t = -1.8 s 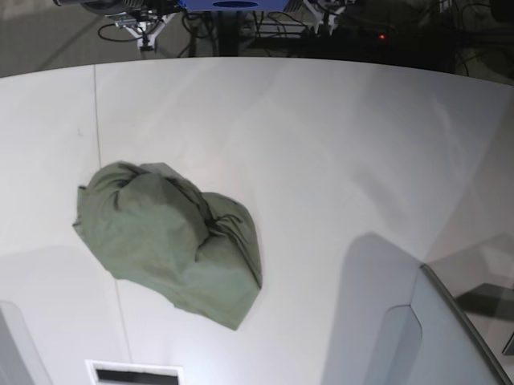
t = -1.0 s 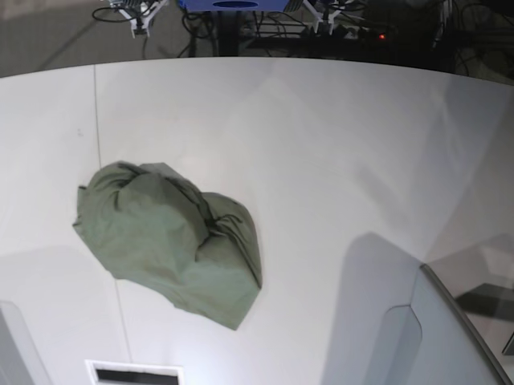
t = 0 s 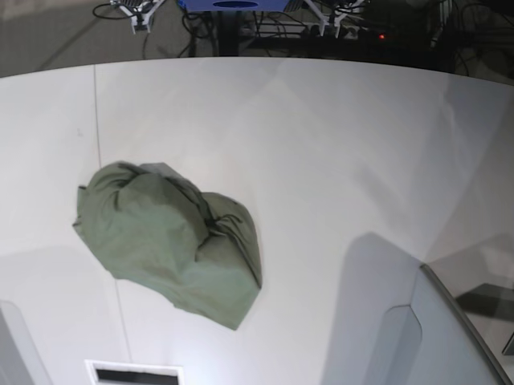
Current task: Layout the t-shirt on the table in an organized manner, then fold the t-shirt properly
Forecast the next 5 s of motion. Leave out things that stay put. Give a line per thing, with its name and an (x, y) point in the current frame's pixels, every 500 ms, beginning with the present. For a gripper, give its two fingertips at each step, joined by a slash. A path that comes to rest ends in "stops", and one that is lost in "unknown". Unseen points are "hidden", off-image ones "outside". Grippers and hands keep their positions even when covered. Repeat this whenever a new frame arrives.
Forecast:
green t-shirt: (173, 237) (173, 237) (173, 237) (173, 237) (173, 237) (187, 228) (220, 203) (247, 184) (248, 184) (245, 186) (226, 198)
robot's left gripper: (334, 8)/(309, 4) (325, 2)/(325, 2) (346, 9)/(346, 9) (376, 51)/(376, 51) (321, 215)/(321, 215) (234, 232)/(234, 232) (283, 223)/(283, 223) (328, 224)/(328, 224) (404, 182)/(404, 182) (417, 146)/(417, 146) (415, 144)/(415, 144)
robot's right gripper: outside outside outside (85, 33)/(84, 33) (86, 178)/(86, 178) (114, 230)/(113, 230) (155, 186)/(154, 186) (178, 179)/(177, 180) (191, 193)/(162, 204) (201, 199)/(187, 205) (193, 224)/(191, 225)

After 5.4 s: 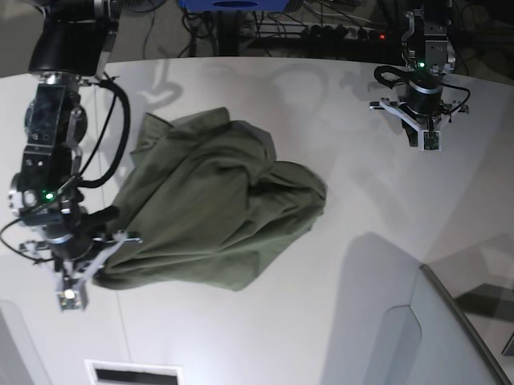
green t-shirt: (210, 207) (141, 221) (115, 227) (172, 211) (232, 193) (188, 230) (145, 227) (104, 224) (93, 222) stops
robot's right gripper: (108, 275)/(105, 275) outside (101, 289)/(98, 289) (310, 247)/(307, 249) (394, 180)/(392, 183) (67, 348)/(64, 348) (23, 236)/(22, 235) outside (96, 197)/(59, 195) (110, 168)/(74, 167) (110, 169)/(76, 169)

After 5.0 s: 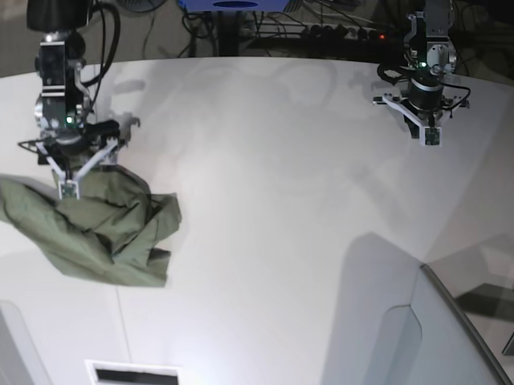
green t-shirt: (93, 224) (118, 218) (143, 213) (166, 214) (167, 217) (181, 211) (195, 208) (206, 208) stops
robot's left gripper: (417, 135)/(417, 135) (418, 133)/(418, 133) (417, 140)/(417, 140) (366, 202)/(366, 202) (279, 165)/(279, 165) (334, 177)/(334, 177) (355, 188)/(355, 188) (425, 170)/(425, 170) (434, 157)/(433, 157) (435, 160)/(435, 160) (434, 167)/(434, 167)
robot's right gripper: (110, 169)/(76, 169) (164, 193)/(162, 193) (291, 207)/(276, 212) (148, 212)/(120, 213) (97, 168)/(96, 168) (64, 160)/(63, 160) (55, 206)/(53, 206) (124, 228)/(97, 230) (122, 213)/(107, 213) (122, 200)/(121, 201) (102, 224)/(79, 224)

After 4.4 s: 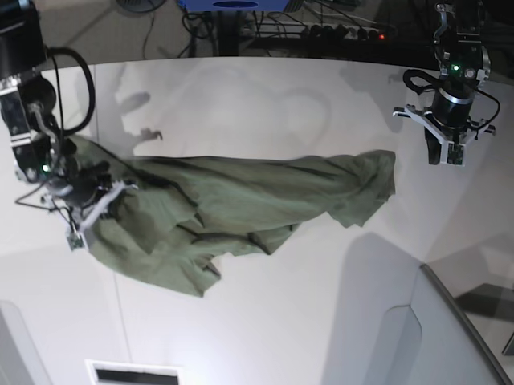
green t-shirt: (206, 208) (206, 208) (206, 208) (206, 208) (201, 205) (184, 195) (182, 192) (180, 189) stops
robot's left gripper: (435, 160)/(435, 160) (434, 167)/(434, 167) (433, 160)/(433, 160) (434, 160)/(434, 160) (435, 160)/(435, 160) (434, 161)/(434, 161) (437, 162)/(437, 162) (477, 141)/(477, 141) (477, 133)/(476, 133) stops
robot's right gripper: (120, 217)/(119, 217) (106, 212)/(92, 212) (135, 213)/(111, 215) (116, 217)/(116, 217) (104, 196)/(104, 196) (111, 96)/(111, 96) (72, 89)/(67, 89) (215, 164)/(183, 179) (264, 182)/(240, 199) (231, 201)/(214, 212) (237, 199)/(236, 199)

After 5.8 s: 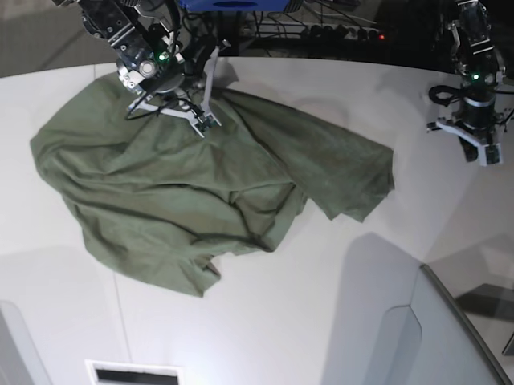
green t-shirt: (191, 173) (191, 173) (191, 173) (191, 173) (191, 173) (198, 168) (199, 167) (199, 167) (208, 184) (205, 189) (204, 189)
robot's left gripper: (471, 158)/(471, 158) (484, 149)/(484, 149) (444, 140)/(443, 140) (467, 126)/(467, 126) (466, 126)/(466, 126) (467, 129)/(467, 129) (433, 151)/(433, 151) (337, 197)/(337, 197) (332, 223)/(332, 223) (319, 285)/(319, 285) (336, 220)/(336, 220)
robot's right gripper: (202, 87)/(201, 88) (244, 145)/(218, 161) (293, 158)/(275, 173) (286, 153)/(270, 167) (279, 154)/(278, 155) (291, 107)/(290, 108) (267, 83)/(251, 97) (98, 156)/(97, 156) (84, 193)/(82, 193) (62, 193)/(60, 194) (70, 165)/(68, 166)

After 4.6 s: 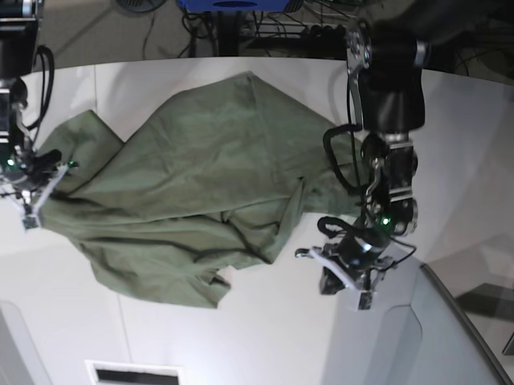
green t-shirt: (204, 189) (204, 189) (204, 189) (204, 189) (204, 189) (204, 189) (206, 186) (212, 179) stops
robot's left gripper: (325, 289)/(325, 289) (327, 211)/(327, 211) (293, 186)/(273, 181) (302, 182)/(276, 178) (290, 178)/(289, 177) (294, 179)/(293, 179) (328, 120)/(327, 120) (355, 83)/(353, 83) (389, 110)/(388, 110) (391, 121)/(390, 121) (391, 121)/(390, 121)
robot's right gripper: (54, 196)/(53, 196) (71, 165)/(69, 165) (72, 147)/(70, 147) (72, 148)/(70, 148) (73, 148)/(71, 148) (73, 157)/(71, 157) (76, 150)/(74, 151) (81, 168)/(79, 169) (87, 144)/(58, 148) (105, 118)/(80, 123) (121, 119)/(105, 123)

